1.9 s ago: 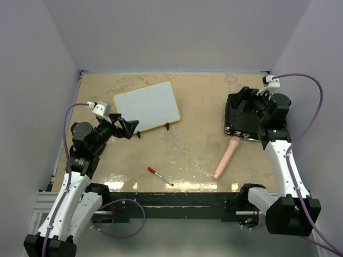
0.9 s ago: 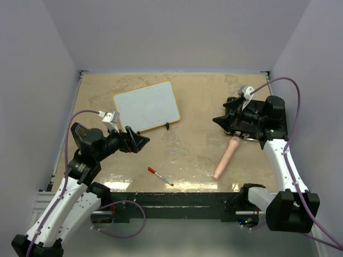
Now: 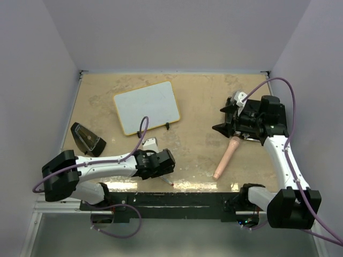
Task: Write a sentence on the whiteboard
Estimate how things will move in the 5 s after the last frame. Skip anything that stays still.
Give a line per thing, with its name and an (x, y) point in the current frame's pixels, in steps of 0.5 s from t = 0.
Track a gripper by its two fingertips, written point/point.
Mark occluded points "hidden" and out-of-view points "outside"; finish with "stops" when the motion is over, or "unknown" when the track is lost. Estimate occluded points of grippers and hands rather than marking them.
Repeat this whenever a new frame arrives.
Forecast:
whiteboard marker: (162, 177) (162, 177) (162, 177) (162, 177) (170, 165) (176, 154) (177, 150) (177, 149) (176, 149) (172, 144) (167, 133)
red marker cap: hidden (152, 170) hidden hidden (162, 158) (164, 154) (164, 149) hidden hidden hidden (154, 135)
robot's left gripper: (152, 173)/(170, 168) (134, 148)/(151, 140) (118, 132)/(137, 125) (114, 136)/(133, 130) (119, 140)/(138, 136) (142, 142)/(158, 145) (156, 145)/(168, 149) (163, 147)/(169, 149) (166, 148)/(167, 148) (162, 143)/(163, 144) (157, 135)/(158, 136)
robot's right gripper: (212, 127)/(219, 110) (181, 159)/(179, 139) (168, 190)/(162, 171) (165, 186)/(162, 174) (169, 169)/(169, 167) (179, 154)/(179, 153) (178, 148)/(178, 147) (177, 149)/(177, 148) (177, 150)/(177, 149) (181, 154)/(180, 140) (183, 141)/(182, 123)

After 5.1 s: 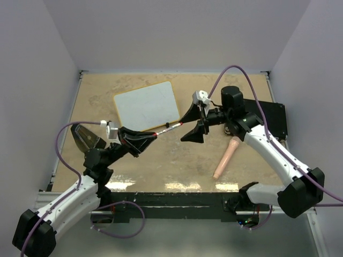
whiteboard marker: (167, 130) (167, 124) (169, 122) (171, 122) (171, 123) (171, 126) (189, 118) (203, 114) (207, 112) (210, 112) (210, 112)
red marker cap: (154, 135) (153, 130) (156, 128) (157, 128) (158, 128) (156, 133) hidden hidden hidden hidden (196, 150)
robot's left gripper: (155, 133)/(156, 135) (155, 128)/(156, 129) (161, 129)/(162, 131) (160, 127)/(160, 128) (160, 127)/(160, 128) (158, 130)/(159, 132) (145, 132)/(146, 133) (158, 143)/(159, 143) (183, 141)/(184, 142) (193, 136)/(197, 136) (187, 129)/(193, 130)
robot's right gripper: (181, 139)/(179, 122) (174, 130)/(171, 119) (168, 127)/(166, 122) (168, 128)/(166, 122) (168, 127)/(166, 123) (170, 126)/(169, 125) (189, 119)/(188, 118) (200, 114)/(200, 113) (203, 113)/(203, 112) (206, 112)/(207, 110) (207, 112)/(208, 111)

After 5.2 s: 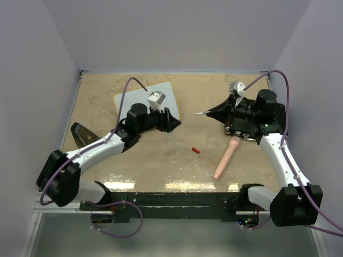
whiteboard marker: (211, 112) (211, 113) (210, 113) (210, 114) (210, 114) (209, 115) (209, 115) (209, 115) (210, 117) (211, 120) (204, 128)
yellow-framed whiteboard: (147, 108) (147, 108) (147, 108) (147, 108) (147, 108) (147, 107) (148, 106) (148, 99) (159, 97) (178, 118) (183, 128)
wire easel stand: hidden hidden (150, 120) (150, 120) (150, 120) (150, 120) (150, 119) (148, 118) (148, 117) (147, 114) (146, 110)
robot's left gripper: (173, 118)/(180, 122) (125, 99)/(140, 101) (105, 101)/(121, 98) (113, 108)/(126, 106) (117, 107)/(128, 105) (120, 105)/(129, 103) (128, 99)/(128, 99) (127, 93)/(127, 93) (137, 93)/(137, 93) (156, 120)/(156, 120) (160, 125)/(160, 125)
robot's right gripper: (207, 113)/(208, 111) (207, 113)/(208, 112) (207, 114)/(207, 113) (207, 115)/(207, 113) (207, 115)/(207, 113) (207, 115)/(207, 114) (206, 116)/(207, 114) (206, 116)/(207, 114) (207, 119)/(207, 117) (210, 117)/(211, 115) (201, 130)/(201, 128)

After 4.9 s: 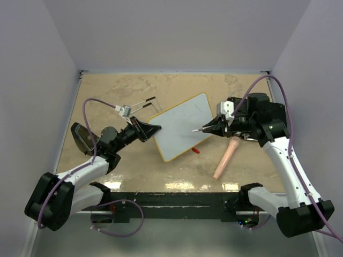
whiteboard marker: (206, 128) (196, 129) (189, 131) (187, 130) (187, 130) (186, 128) (185, 126) (184, 124) (185, 125) (187, 129) (186, 125)
yellow-framed whiteboard: (183, 127) (184, 130) (183, 130) (182, 130) (183, 133) (182, 134) (181, 134) (179, 134) (183, 136) (182, 132) (181, 131)
robot's left gripper: (160, 126)/(160, 126) (161, 129)/(162, 129) (161, 129)/(161, 129) (160, 130)/(160, 130) (161, 131)/(161, 131) (161, 134)/(161, 134) (160, 133)/(160, 133) (157, 131)/(158, 131) stops
robot's right gripper: (203, 129)/(203, 127) (192, 131)/(192, 129) (182, 130)/(182, 128) (182, 131)/(182, 129) (183, 132)/(183, 130) (182, 131)/(182, 129) (180, 121)/(180, 119) (180, 125)/(180, 123) (181, 127)/(181, 125) stops

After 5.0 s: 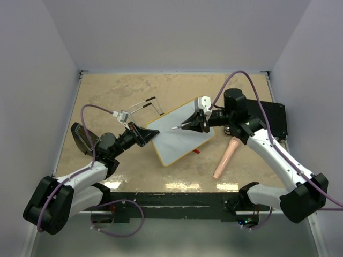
whiteboard marker: (185, 125) (183, 121) (181, 124) (180, 125) (178, 126) (177, 124) (176, 121) (176, 122) (177, 124) (178, 126) (179, 128)
robot's right gripper: (182, 126)/(182, 124) (180, 123)/(180, 121) (177, 126)/(177, 124) (175, 127)/(175, 125) (174, 128)/(174, 126) (171, 126)/(172, 124) (171, 122)/(171, 120) (170, 123)/(171, 121) (171, 125)/(172, 123) (173, 130)/(173, 128) (174, 130)/(174, 128)

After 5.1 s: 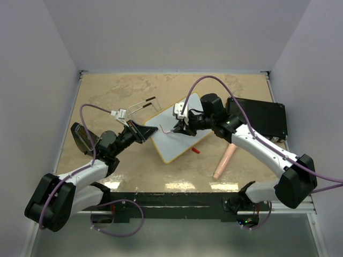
whiteboard marker: (179, 128) (181, 128) (182, 128) (182, 128) (181, 129) (181, 127) (181, 124) (182, 123) (183, 125) (183, 126) (182, 121)
robot's right gripper: (174, 130)/(174, 128) (178, 125)/(178, 124) (178, 130)/(179, 128) (179, 129)/(179, 127) (177, 131)/(177, 129) (176, 128)/(177, 126) (177, 126)/(177, 124) (177, 122)/(178, 120) (178, 127)/(179, 125) (177, 128)/(177, 126) (179, 122)/(179, 120)

